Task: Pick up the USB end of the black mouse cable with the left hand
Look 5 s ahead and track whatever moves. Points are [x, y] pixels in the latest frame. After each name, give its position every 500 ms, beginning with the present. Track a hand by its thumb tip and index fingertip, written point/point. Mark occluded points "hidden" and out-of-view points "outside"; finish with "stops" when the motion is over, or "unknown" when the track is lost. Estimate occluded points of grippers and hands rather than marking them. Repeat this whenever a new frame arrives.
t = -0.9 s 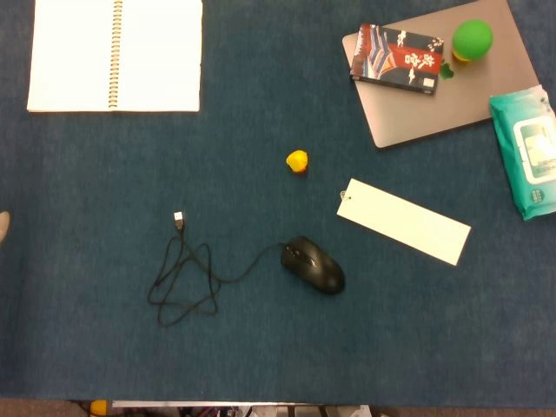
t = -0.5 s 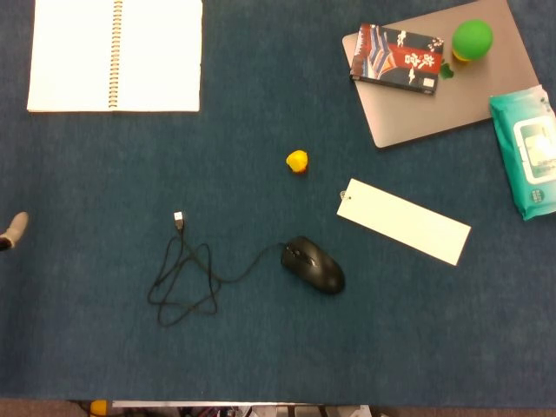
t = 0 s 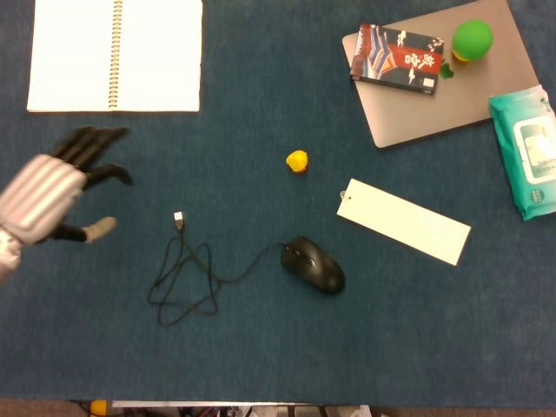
left robot hand: [113, 222]/[130, 182] [162, 229]/[181, 207] [182, 231]/[204, 218] [179, 229]/[203, 218] [175, 227]/[198, 218] [173, 226]/[195, 218] [173, 226]/[192, 219] [173, 225]/[187, 219] [172, 225]/[184, 220] [169, 224]/[180, 218] [166, 220]/[176, 213]

